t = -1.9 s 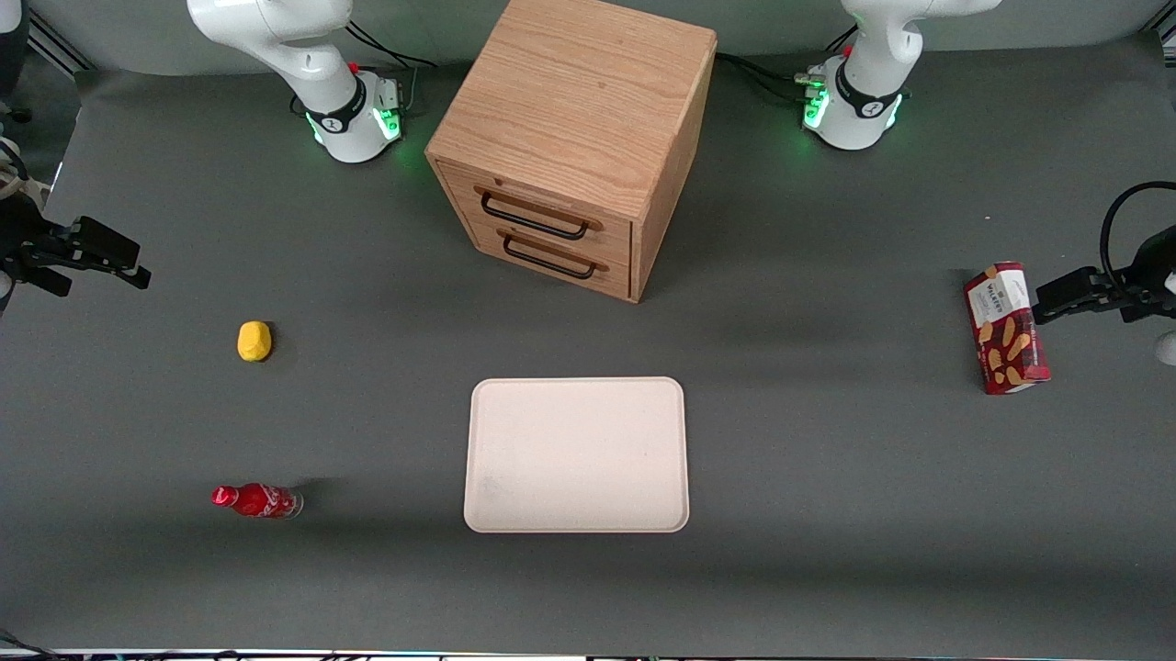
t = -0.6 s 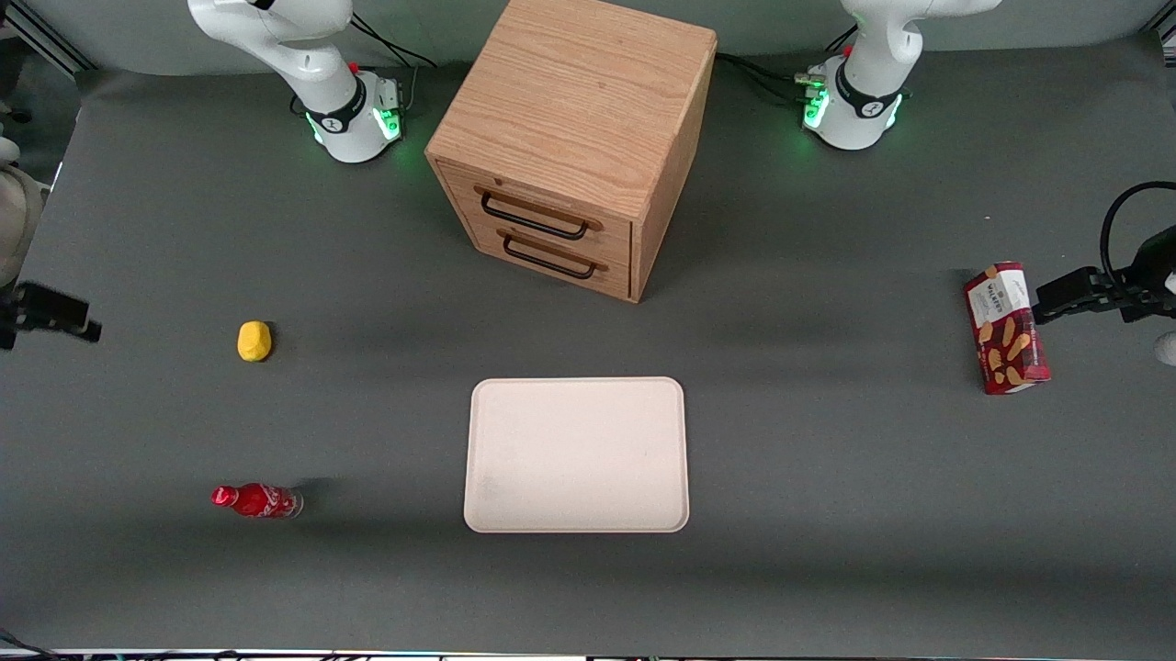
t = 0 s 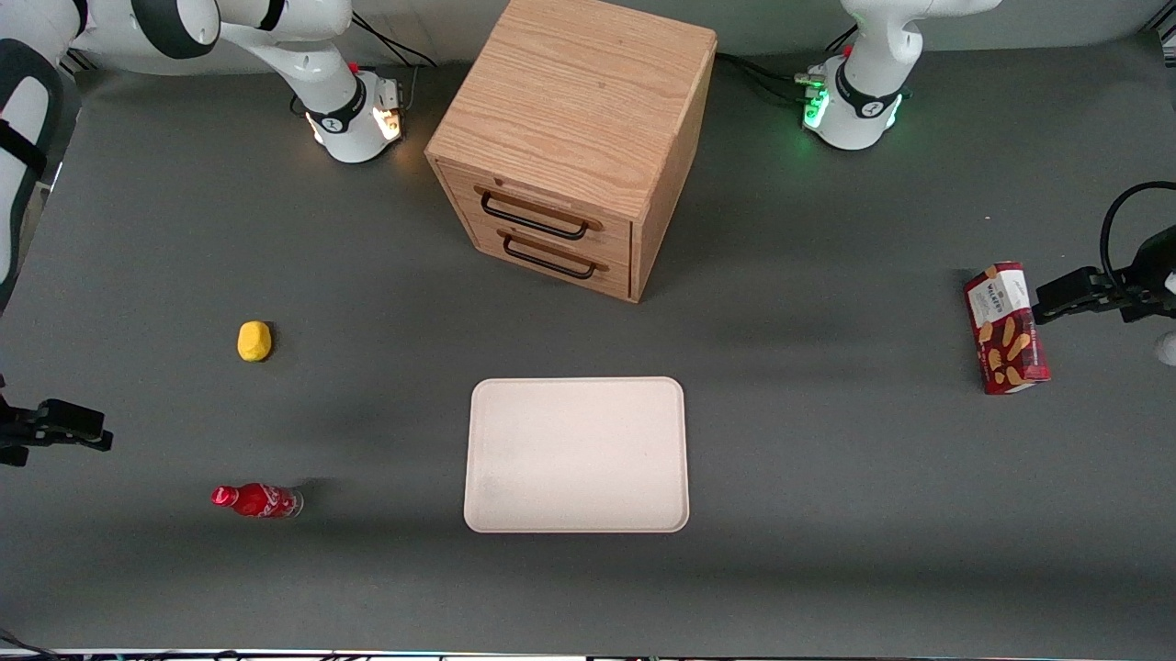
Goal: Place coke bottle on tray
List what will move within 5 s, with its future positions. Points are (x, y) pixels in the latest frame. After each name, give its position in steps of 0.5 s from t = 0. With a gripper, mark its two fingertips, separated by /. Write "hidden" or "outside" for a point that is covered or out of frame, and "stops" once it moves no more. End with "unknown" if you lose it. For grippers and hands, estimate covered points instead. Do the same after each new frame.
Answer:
red coke bottle: (261, 501) (261, 501) (261, 501) (261, 501) (261, 501) (261, 501) (256, 503) (221, 489) (149, 421) (163, 378) (280, 371)
gripper: (30, 457)/(108, 443) (52, 476)/(130, 459) (115, 507)/(184, 490) (169, 506)/(229, 492) (193, 505)/(249, 493) (203, 503)/(250, 492) (219, 500)/(238, 496) (176, 494)/(197, 489) (82, 407)/(107, 401) (59, 357)/(87, 350) (262, 334)/(289, 332)

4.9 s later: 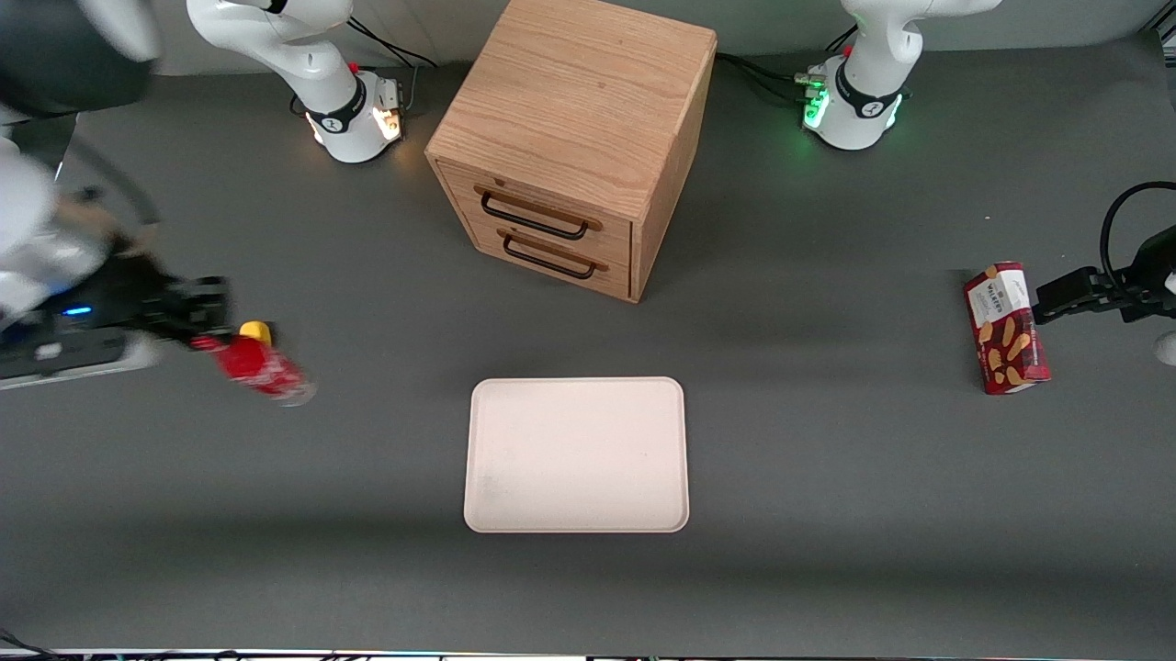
red coke bottle: (259, 367) (352, 382) (440, 400) (471, 439) (485, 452) stops
gripper: (209, 342)/(236, 338) (379, 328)/(404, 329) (411, 378)/(434, 379) (444, 423)/(465, 425) (452, 439)/(471, 441) (459, 449)/(477, 452) (456, 449)/(480, 452) (423, 443)/(479, 452) (381, 378)/(443, 392) (299, 305)/(369, 319) (154, 281)/(227, 281)

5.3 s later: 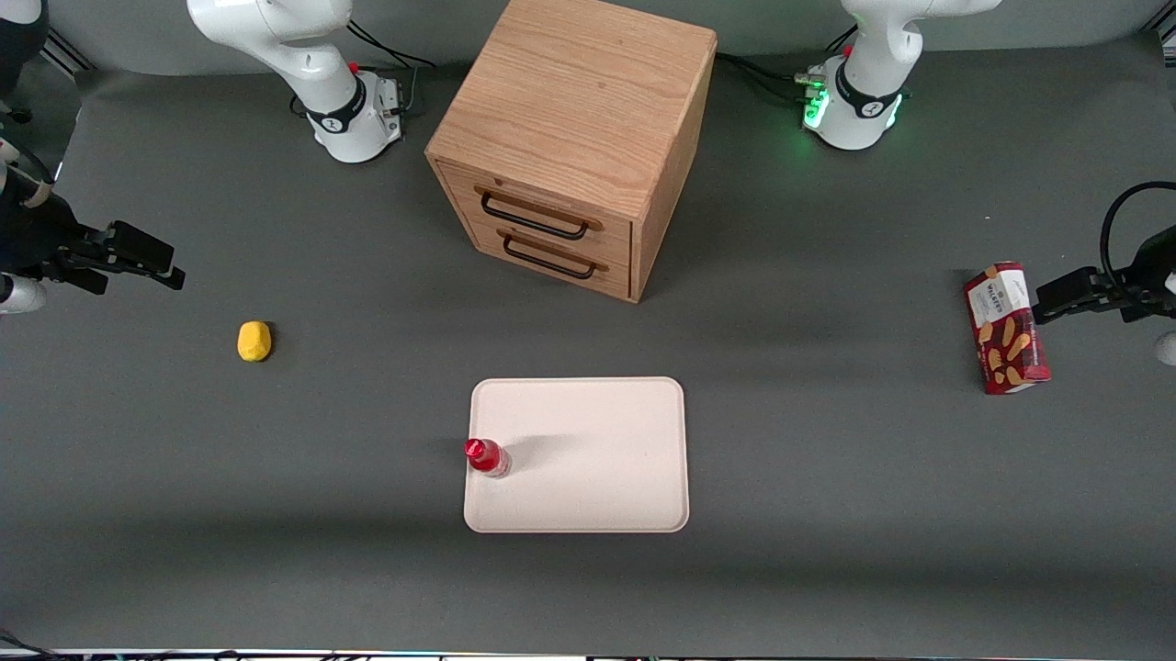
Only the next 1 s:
gripper: (110, 287)/(181, 283) (83, 290)/(152, 285) (77, 291)/(146, 286)

